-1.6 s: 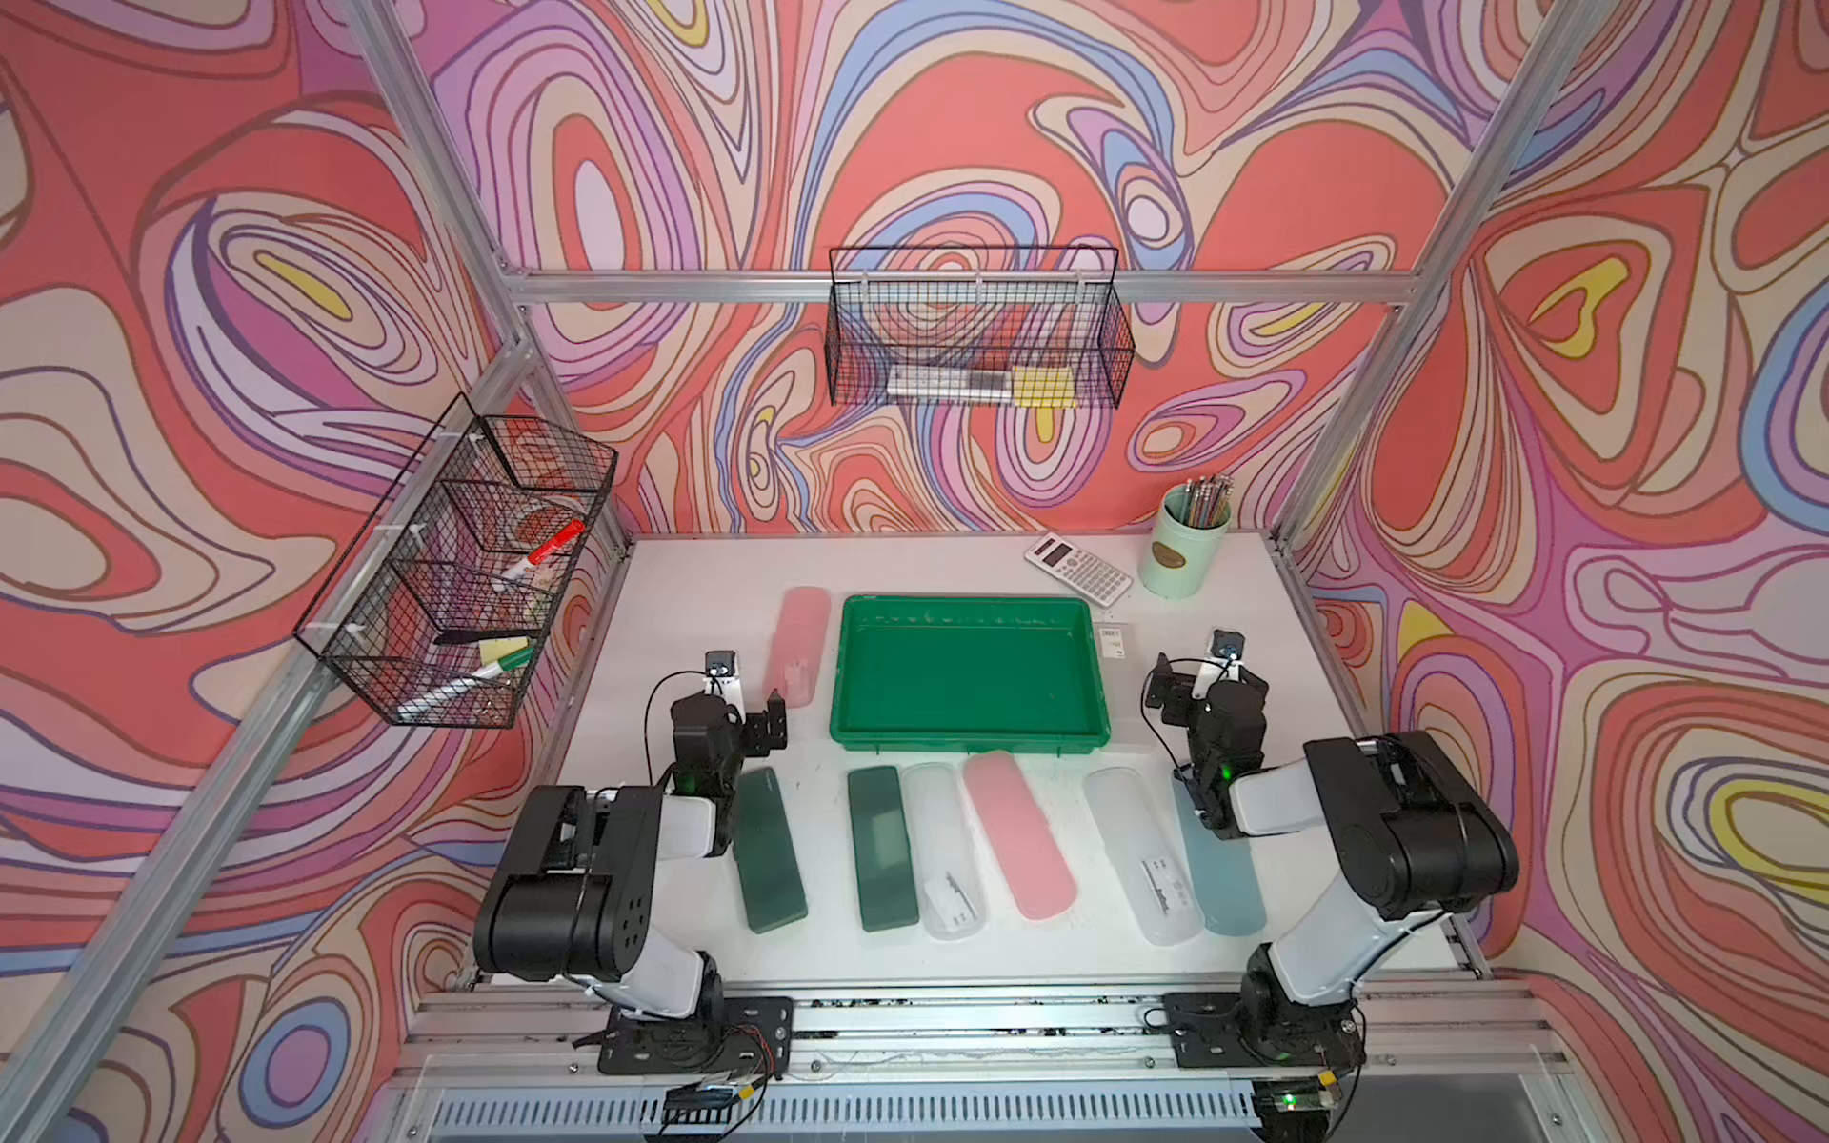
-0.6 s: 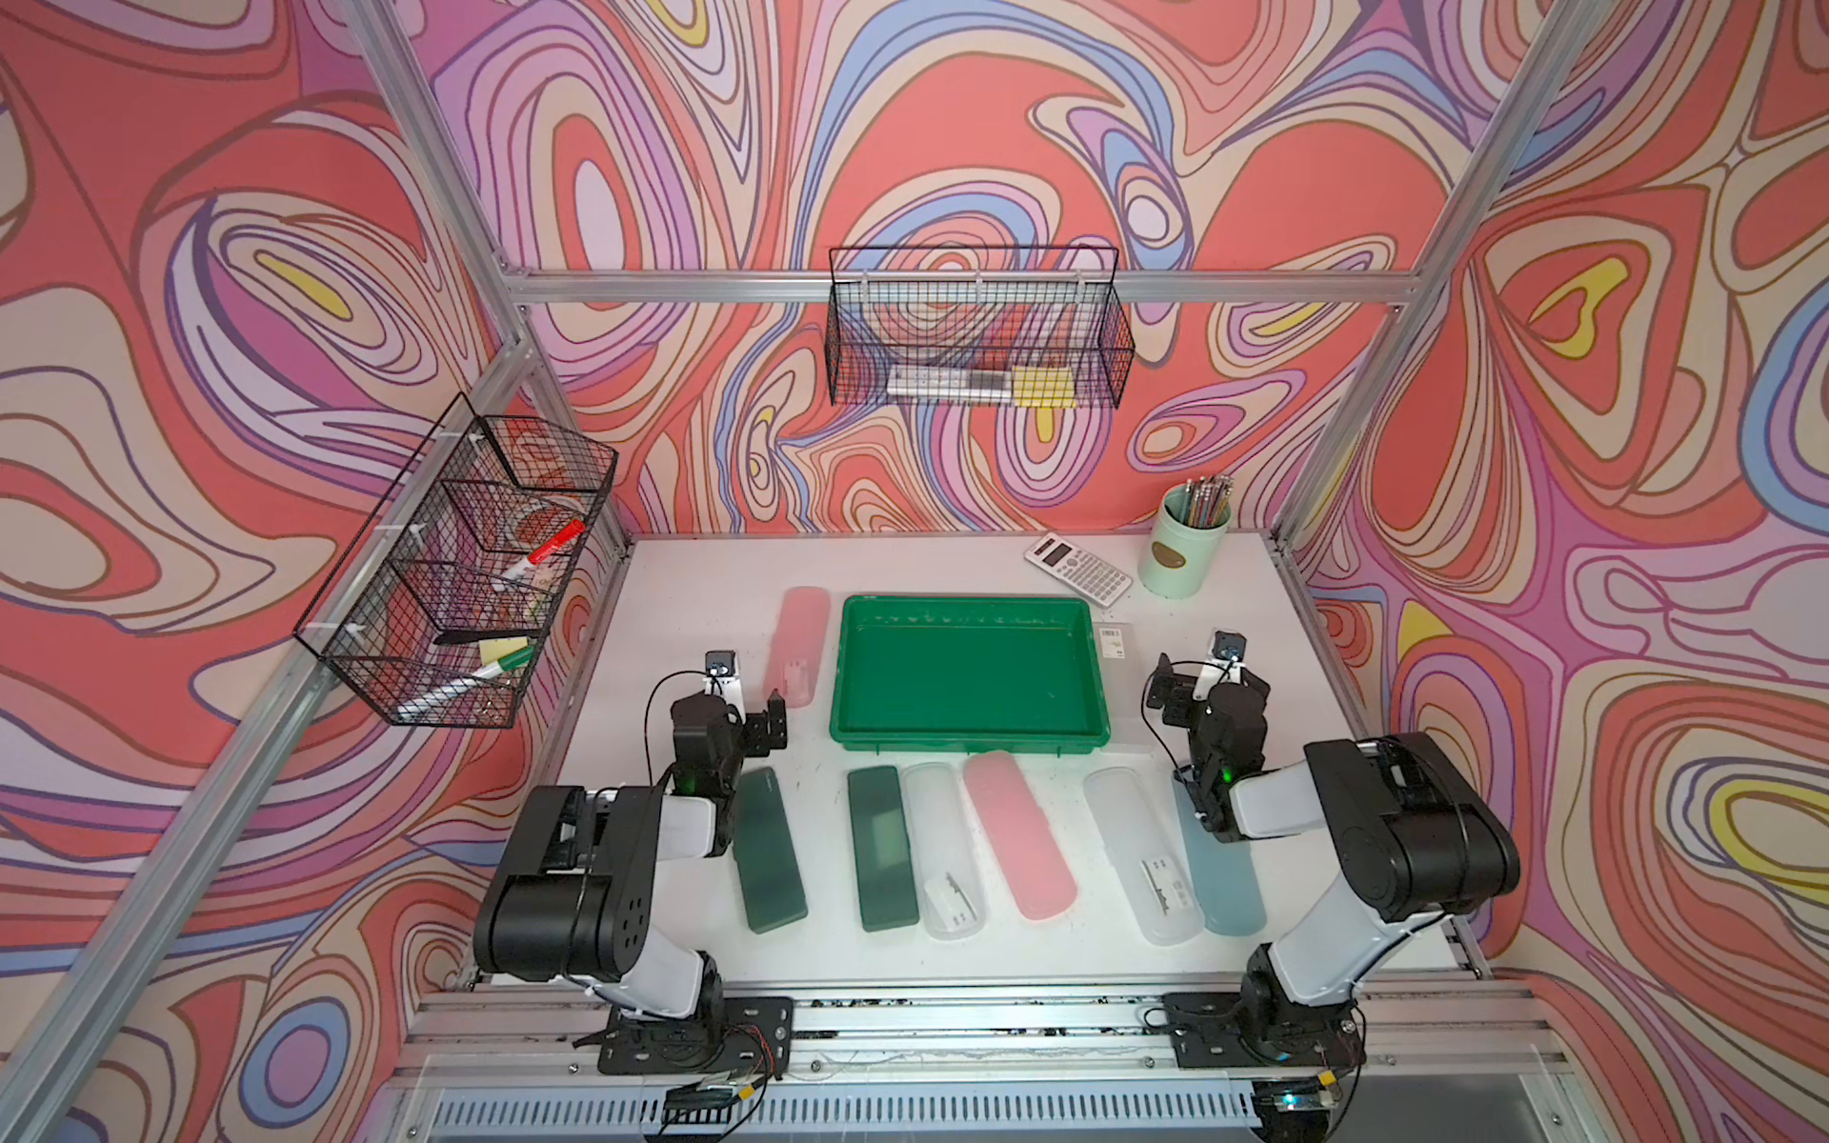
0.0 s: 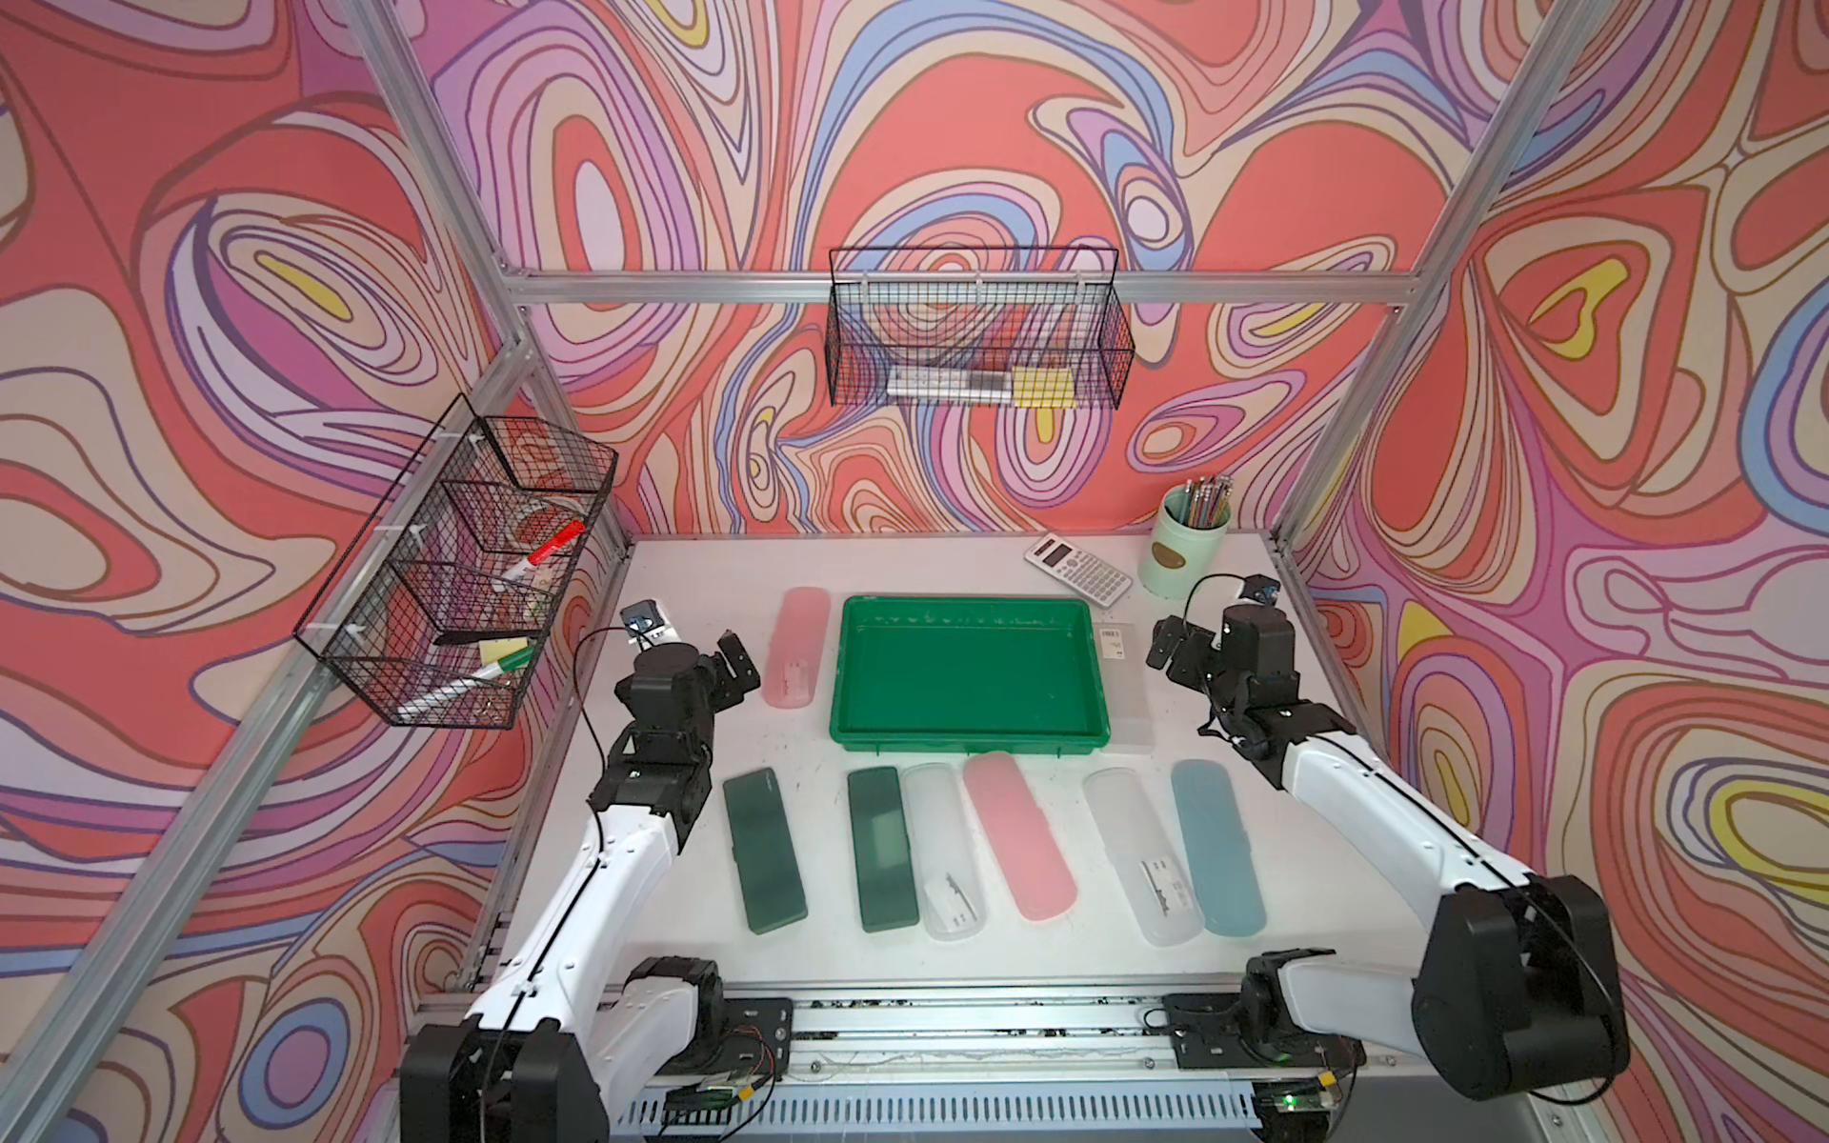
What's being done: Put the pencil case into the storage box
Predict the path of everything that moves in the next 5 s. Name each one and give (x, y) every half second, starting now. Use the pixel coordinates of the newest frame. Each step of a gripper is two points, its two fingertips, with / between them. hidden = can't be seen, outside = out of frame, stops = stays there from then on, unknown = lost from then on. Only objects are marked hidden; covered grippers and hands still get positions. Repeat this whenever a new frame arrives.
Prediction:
clear rounded pencil case: (1143, 852) (1143, 852) (1142, 851) (1126, 846) (1106, 840) (1097, 839) (1090, 837) (1098, 835) (1114, 810) (1137, 742) (1130, 688)
robot's left gripper: (660, 660)/(730, 631) (750, 698)/(810, 671) (794, 703)/(854, 684) (795, 703)/(856, 684) (795, 704)/(856, 684) (798, 705)/(857, 684) (799, 704)/(857, 683) (797, 698)/(856, 676) (816, 673)/(872, 653) (828, 660)/(882, 641) (824, 636)/(880, 616)
robot's right gripper: (1160, 626)/(1225, 650) (1084, 770)/(1150, 790) (1102, 846)/(1177, 865) (1085, 845)/(1157, 866) (1084, 854)/(1159, 872) (1078, 882)/(1152, 895) (1063, 875)/(1121, 883) (1084, 883)/(1143, 896) (1100, 851)/(1160, 871) (1105, 792)/(1166, 814) (1096, 740)/(1158, 757)

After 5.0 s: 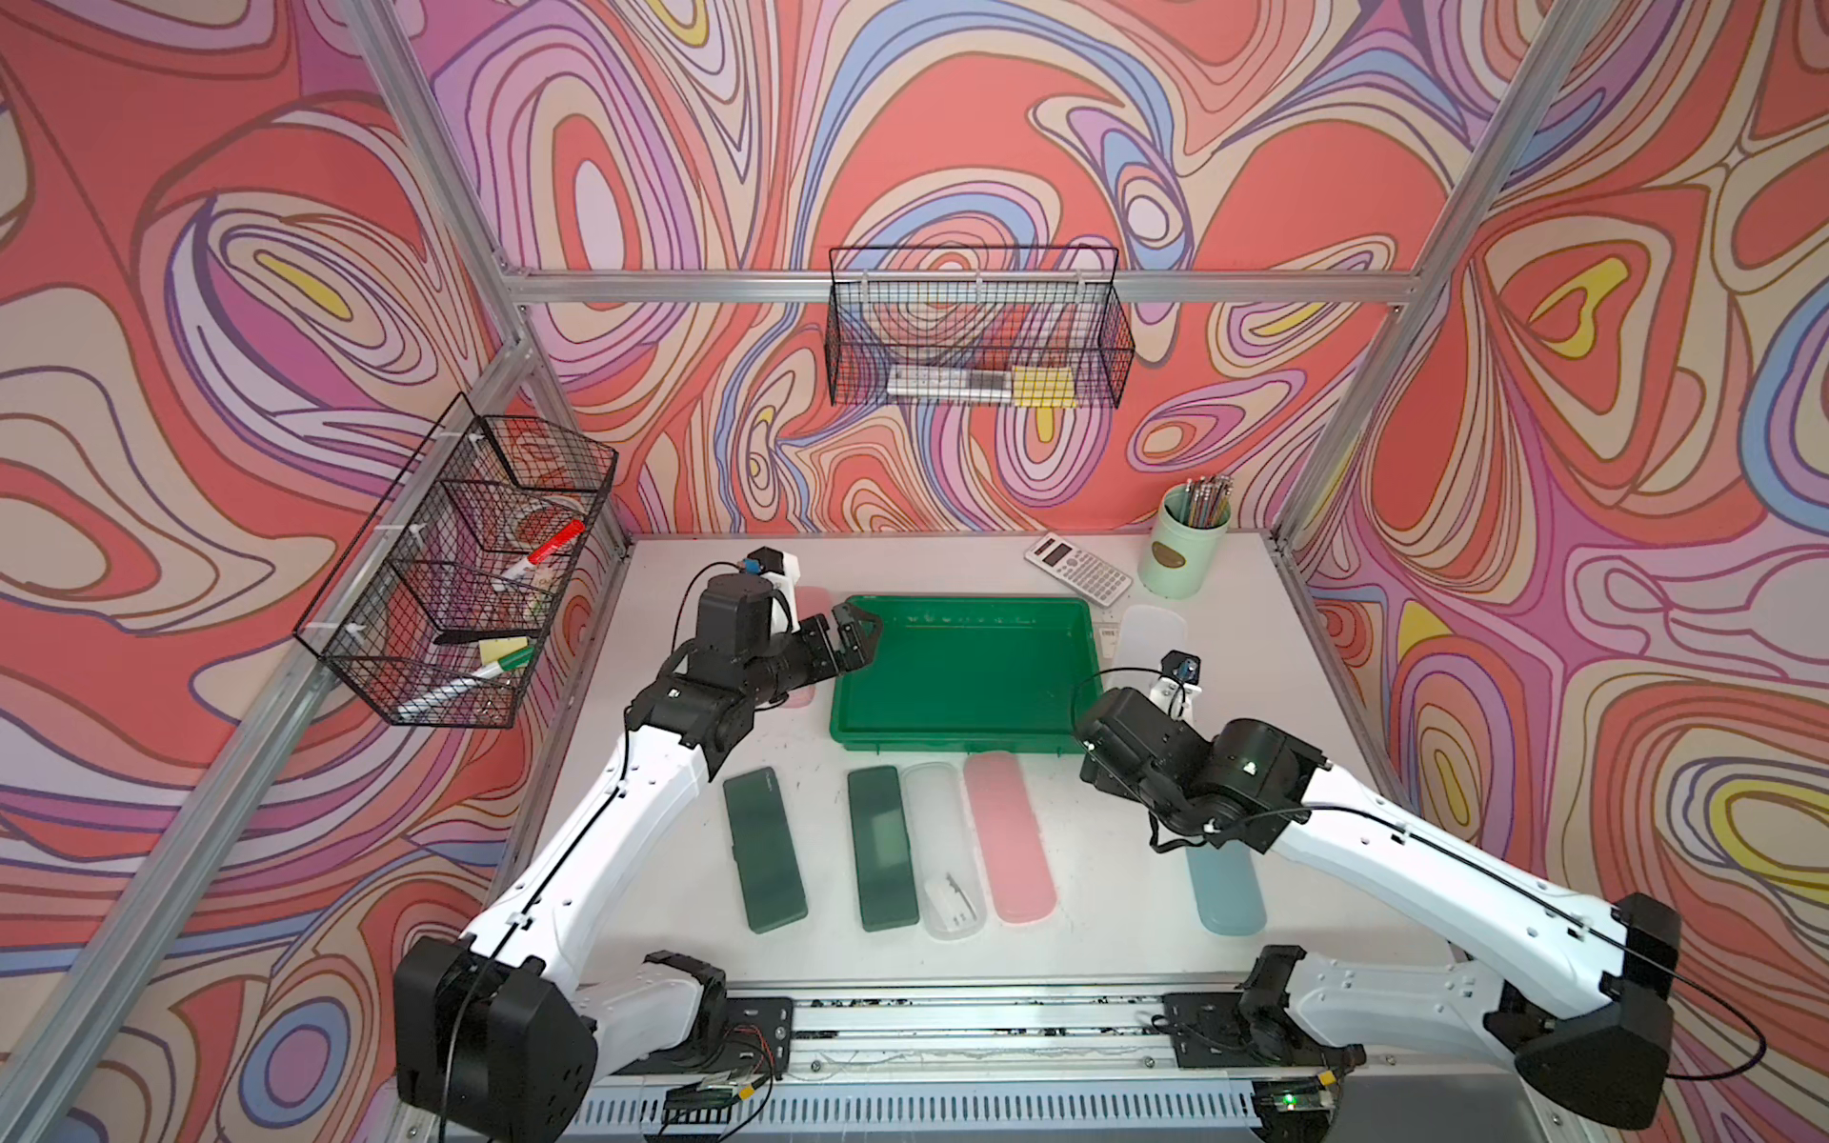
clear rounded pencil case: (1135, 689) (1062, 682) (990, 675) (917, 669) (906, 677) (905, 680) (903, 677) (901, 677) (888, 677) stops
robot's left gripper: (824, 639)/(880, 619) (802, 636)/(858, 611) (795, 656)/(851, 629) (800, 660)/(854, 633) (800, 660)/(854, 632) (793, 698)/(849, 670) (784, 713)/(840, 684) (790, 721)/(845, 692) stops
robot's right gripper: (1098, 743)/(1161, 760) (1013, 690)/(1070, 694) (932, 687)/(982, 689) (893, 695)/(942, 698) (876, 706)/(936, 709) (899, 671)/(951, 677) (881, 692)/(927, 696) (901, 699)/(942, 699) (875, 700)/(912, 701) (861, 696)/(898, 699) (885, 671)/(935, 674)

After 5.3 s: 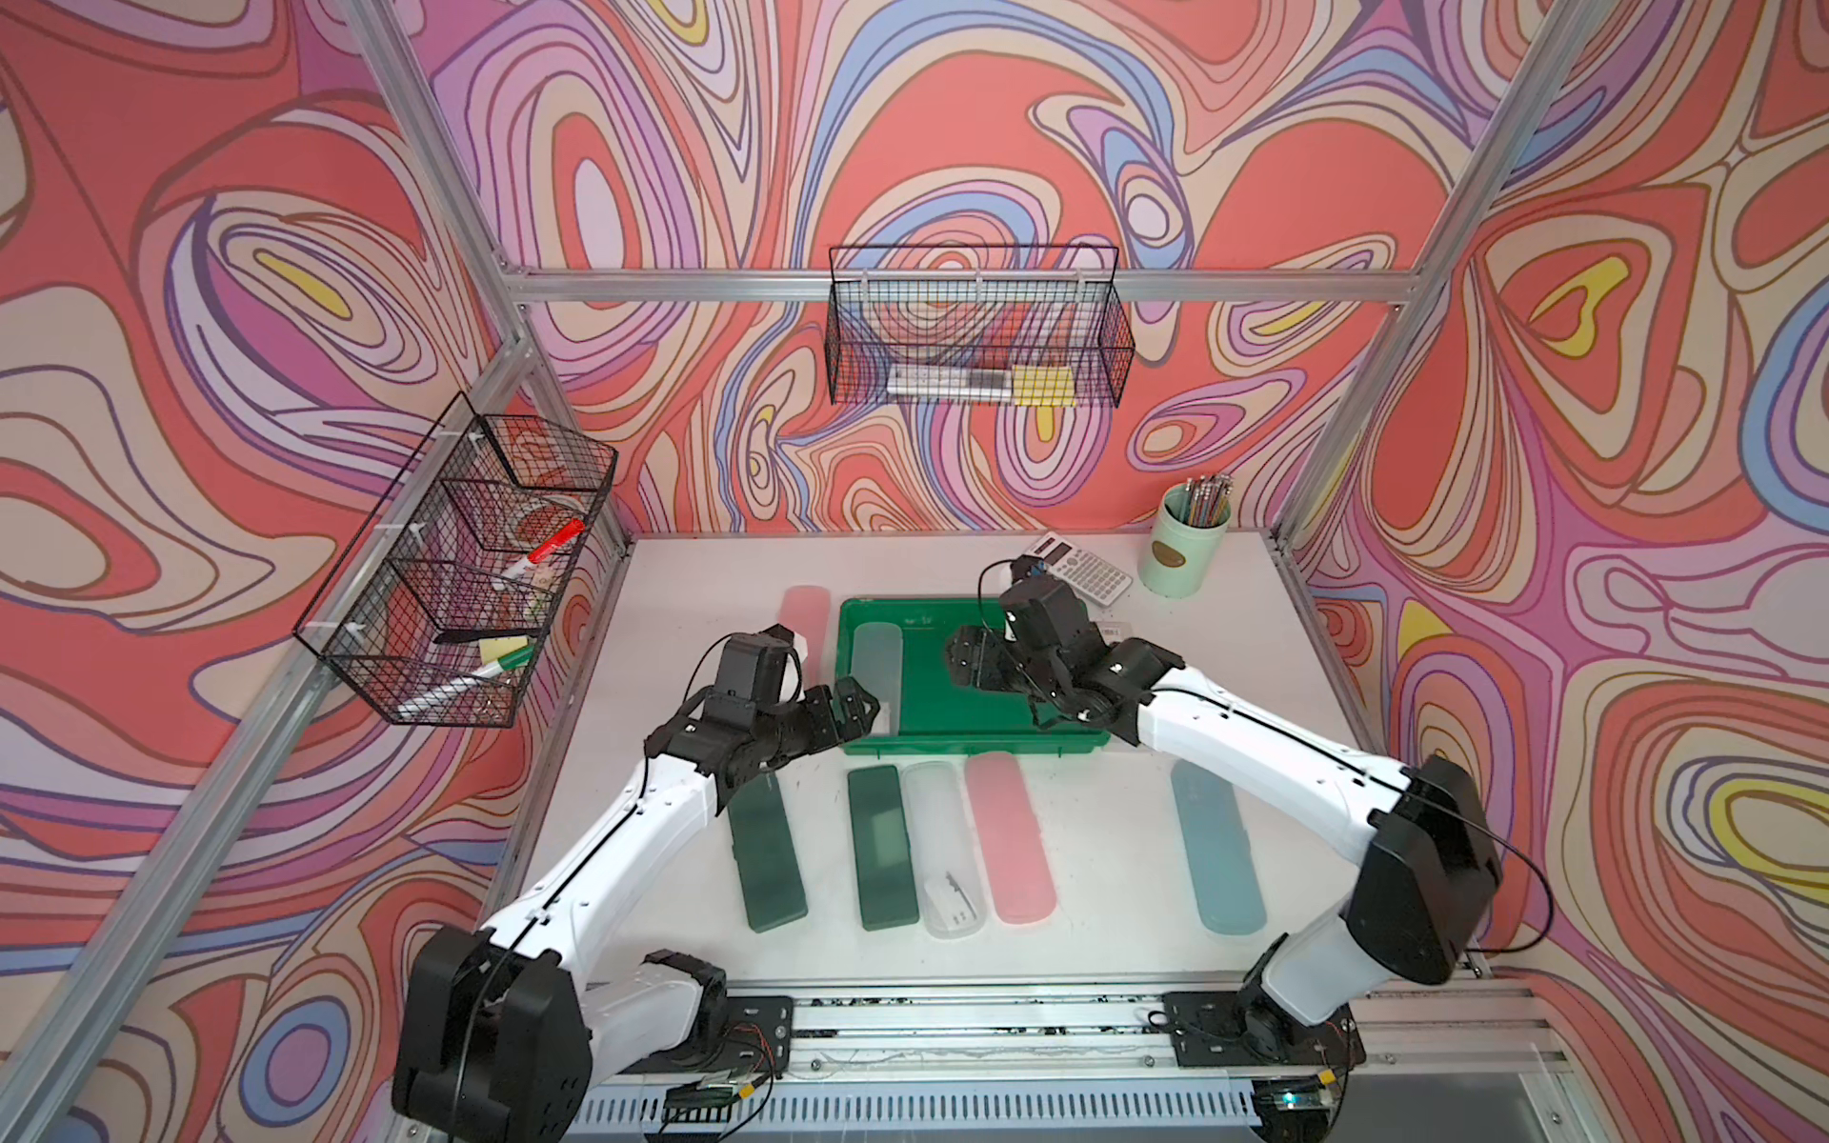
light blue pencil case: (1217, 846) (1217, 846) (1217, 846) (1217, 846) (1217, 846) (1217, 846) (1210, 844) (1178, 839) (1154, 837) stops
robot's left gripper: (822, 725)/(877, 701) (861, 724)/(917, 705) (884, 723)/(947, 706) (826, 720)/(895, 700) (842, 764)/(907, 747) (875, 778)/(939, 772) (905, 768)/(966, 764) (902, 766)/(963, 762) (892, 769)/(955, 765) (866, 774)/(931, 768) (831, 773)/(896, 760)
robot's right gripper: (947, 650)/(1005, 654) (1079, 715)/(1155, 731) (1153, 778)/(1227, 809) (1128, 737)/(1195, 764) (1169, 750)/(1238, 790) (1200, 787)/(1268, 835) (1209, 802)/(1266, 859) (1169, 792)/(1214, 849) (1130, 809)/(1193, 854) (1118, 855)/(1190, 889) (1113, 868)/(1184, 896)

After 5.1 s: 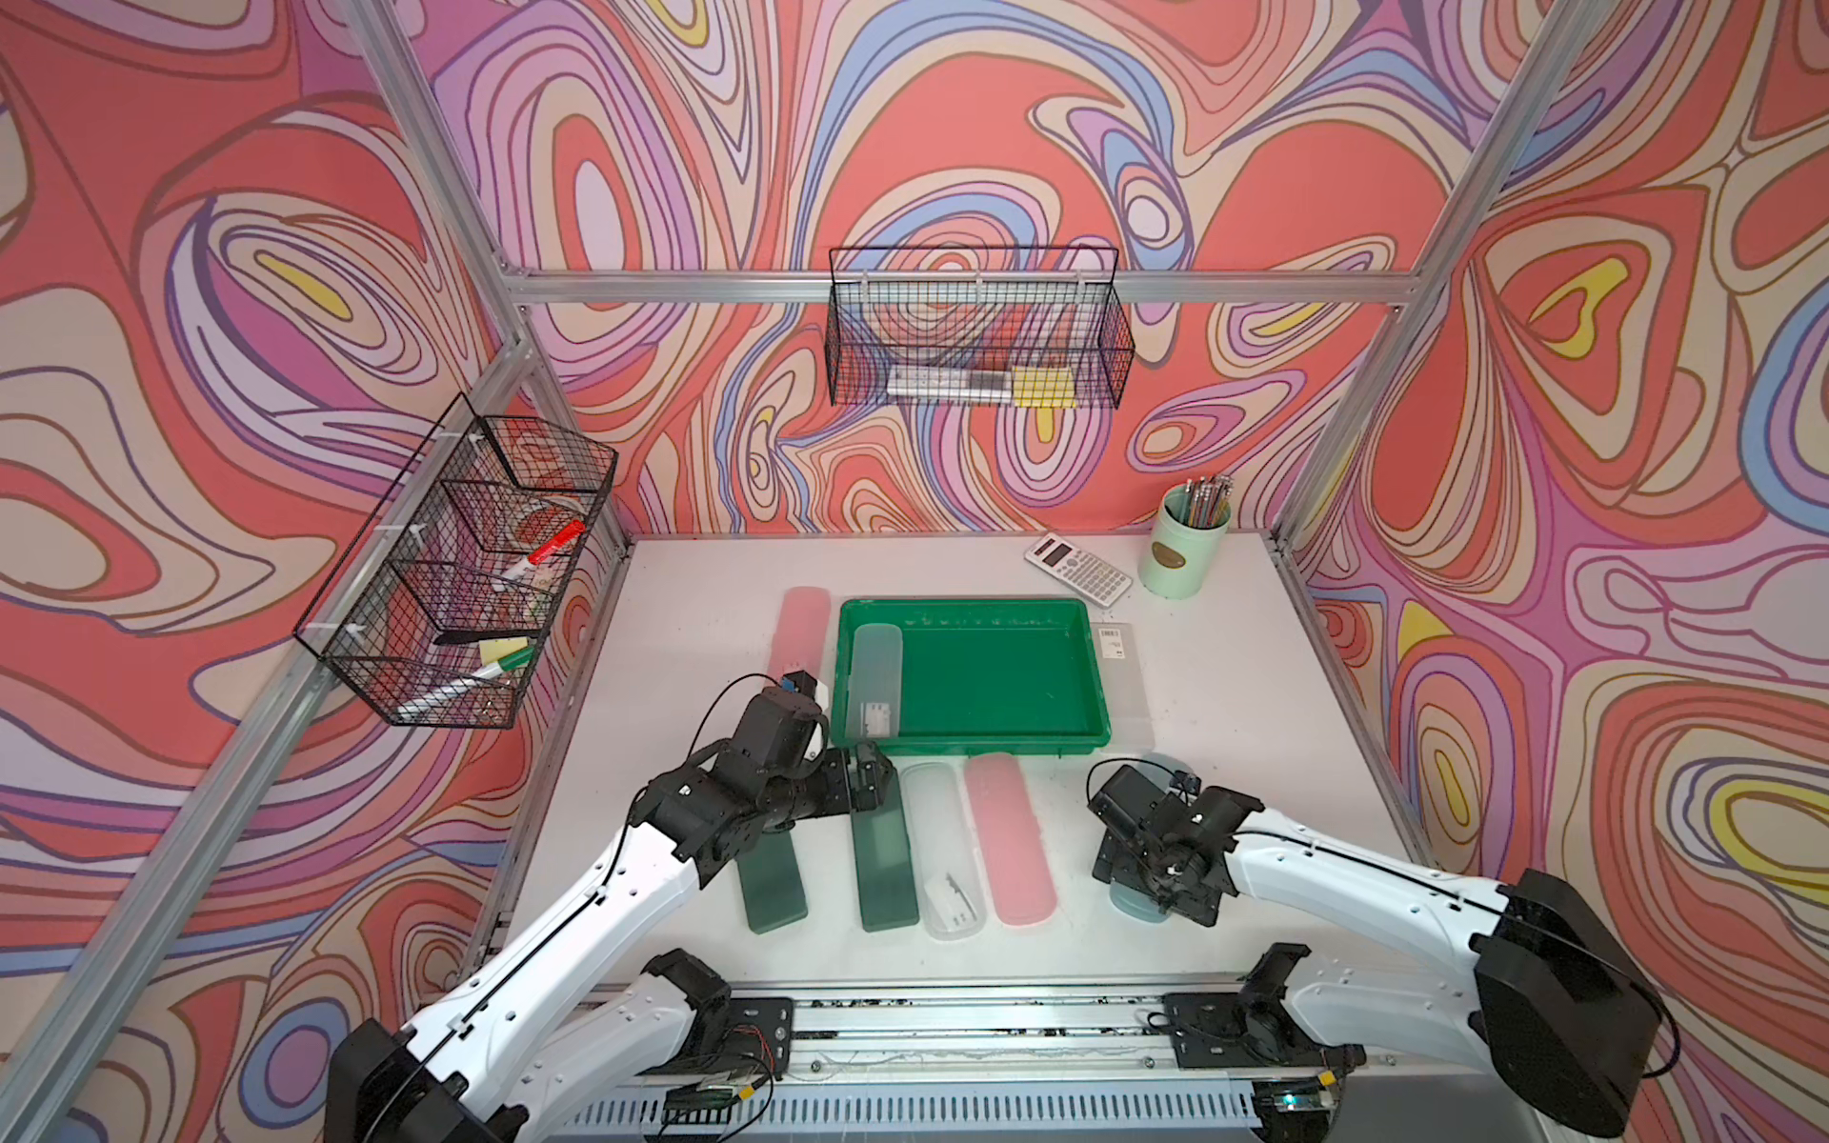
light blue pencil case: (1149, 837) (1149, 834) (1149, 832) (1151, 829) (1154, 809) (1178, 752) (1055, 629) (963, 657) (944, 671) stops
robot's left gripper: (830, 776)/(895, 763) (830, 775)/(894, 763) (832, 775)/(897, 765) (835, 776)/(899, 765) (835, 763)/(900, 753) (856, 720)/(919, 710) (818, 684)/(878, 662) (804, 718)/(864, 694) (805, 712)/(864, 687) stops
robot's right gripper: (1112, 867)/(1181, 895) (1098, 866)/(1163, 895) (1102, 870)/(1164, 900) (1108, 868)/(1163, 895) (1107, 849)/(1162, 878) (1131, 800)/(1191, 828) (1029, 687)/(1086, 690) (948, 698)/(996, 694) (926, 720)/(975, 719) (909, 718)/(966, 719) (923, 693)/(977, 698)

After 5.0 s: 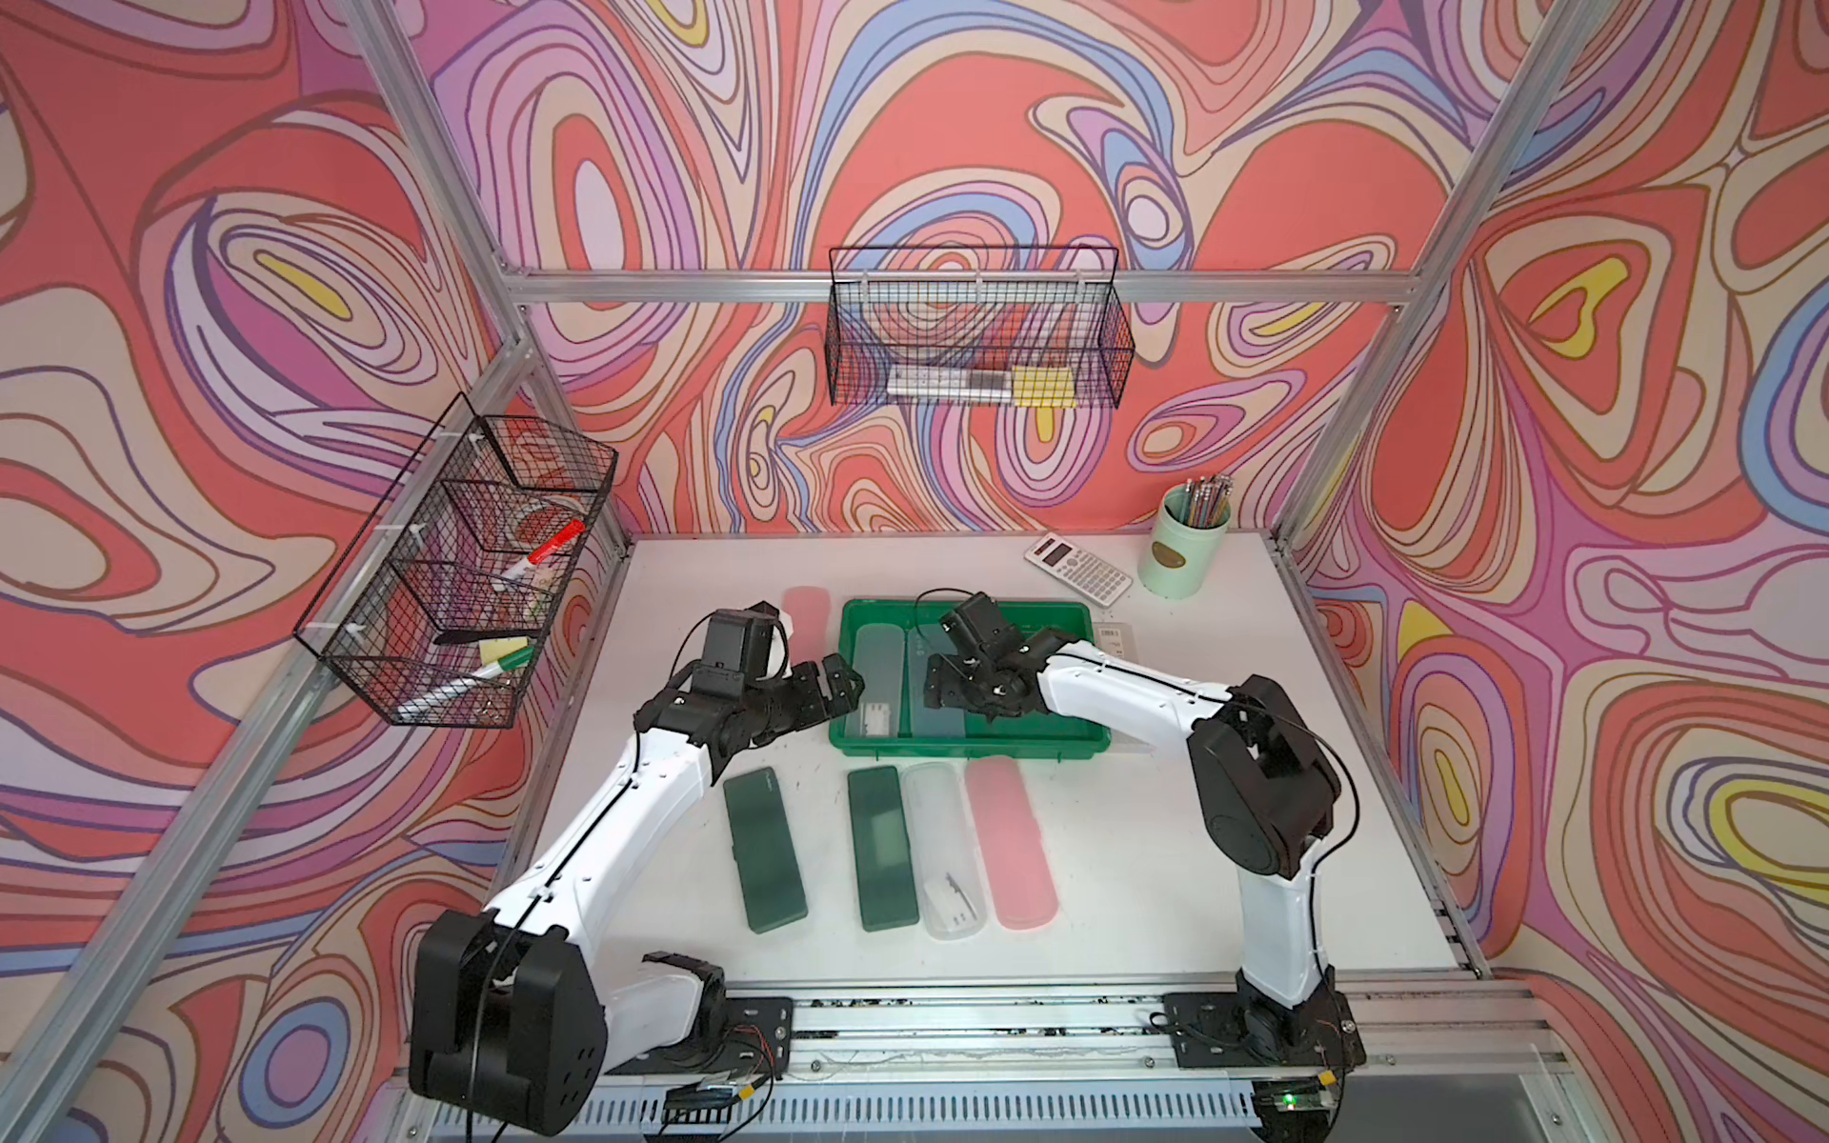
robot's left gripper: (806, 702)/(862, 677) (811, 723)/(865, 696) (817, 740)/(869, 711) (831, 723)/(887, 701) (854, 765)/(915, 751) (879, 770)/(942, 758) (879, 764)/(941, 752) (892, 766)/(952, 753) stops
robot's right gripper: (927, 690)/(980, 695) (926, 696)/(971, 699) (902, 691)/(946, 697) (937, 645)/(992, 650) (1078, 697)/(1147, 711) (1128, 686)/(1190, 709) (1112, 702)/(1171, 720) (1143, 706)/(1203, 727) (1134, 706)/(1199, 717) (1128, 716)/(1191, 725) (1124, 718)/(1183, 725)

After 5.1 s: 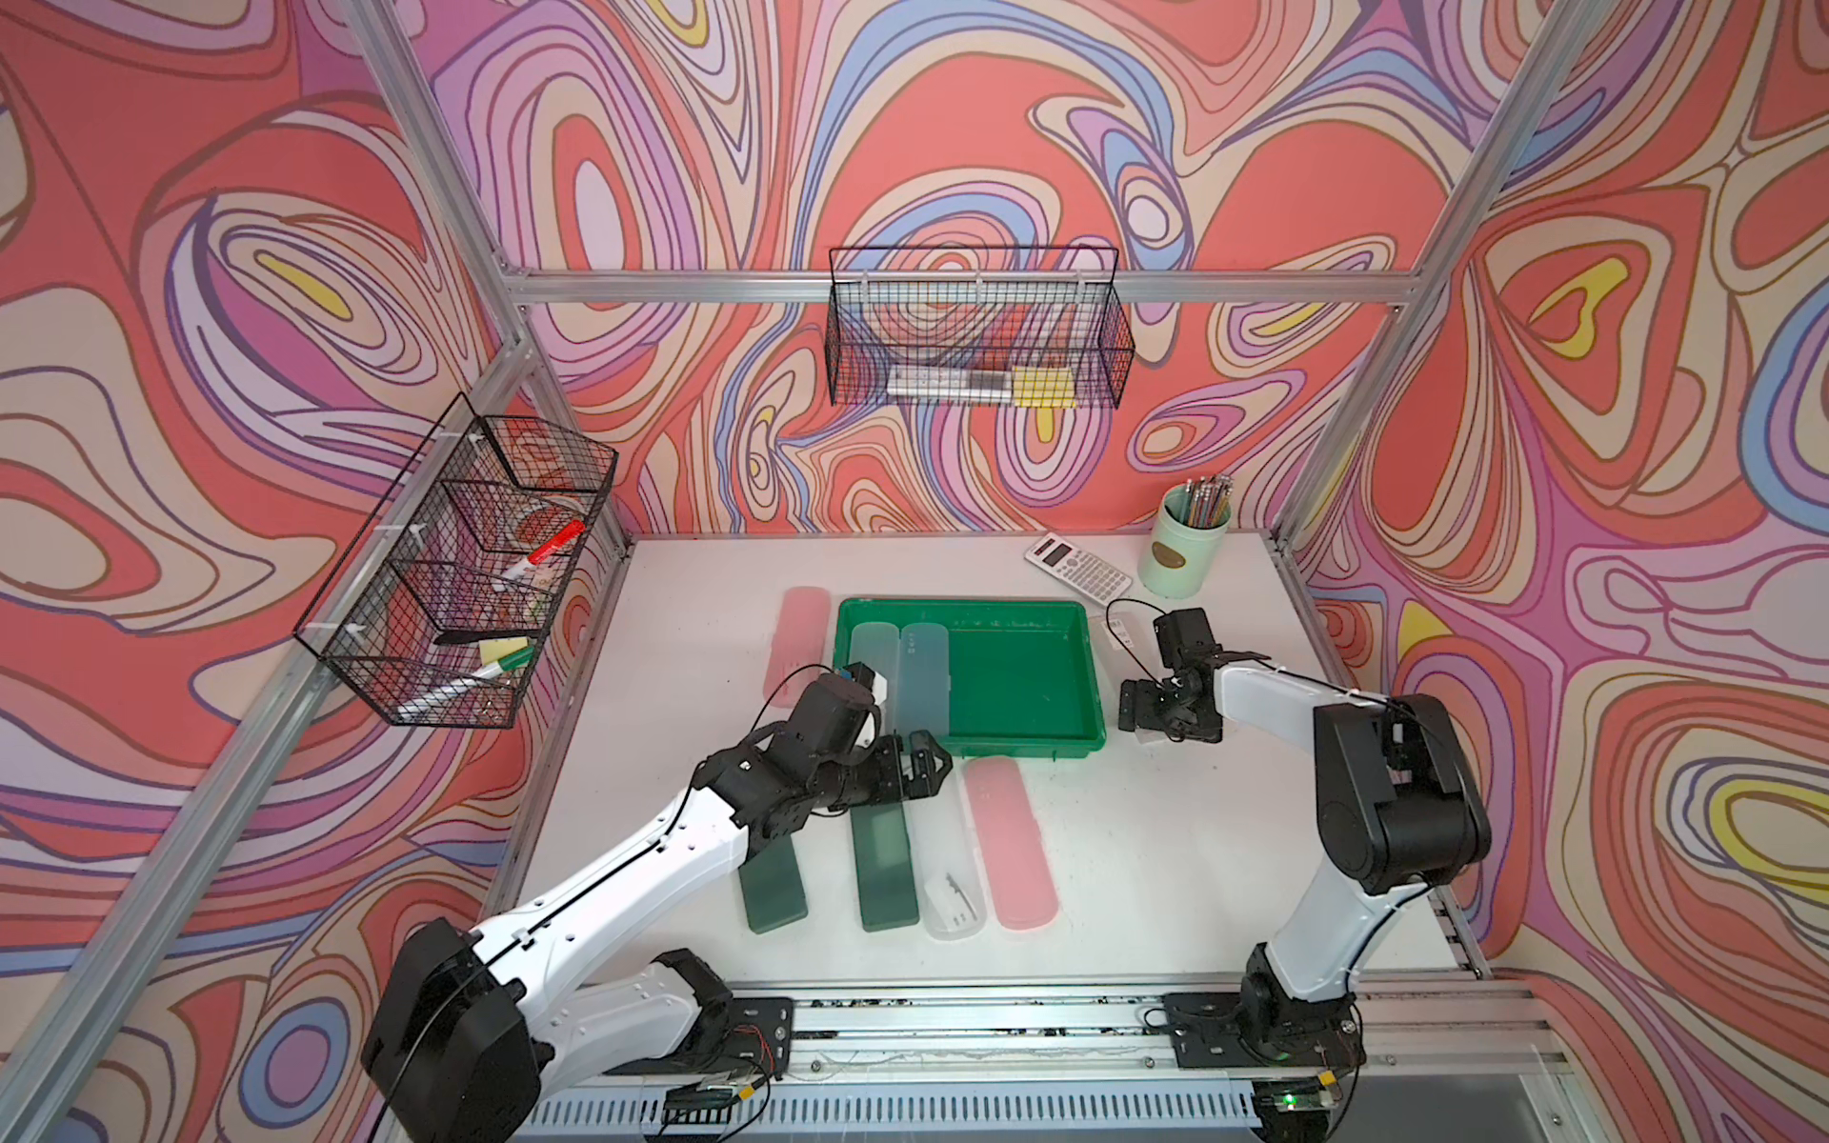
clear rectangular pencil case: (1137, 680) (1137, 680) (1132, 677) (1129, 676) (1135, 671) (1125, 655) (1078, 629) (1025, 653) (997, 669) (981, 667) (977, 669)
robot's left gripper: (894, 771)/(954, 758) (894, 770)/(954, 757) (888, 770)/(948, 758) (880, 771)/(941, 760) (876, 769)/(938, 758) (871, 697)/(938, 688) (839, 673)/(901, 656) (833, 702)/(892, 682) stops
robot's right gripper: (1126, 718)/(1183, 725) (1121, 728)/(1176, 739) (1111, 716)/(1175, 731) (1115, 706)/(1173, 719) (1131, 720)/(1177, 732) (1149, 671)/(1200, 686) (1060, 659)/(1112, 667) (999, 690)/(1047, 697) (976, 703)/(1022, 709) (960, 704)/(1006, 708) (950, 706)/(1007, 710)

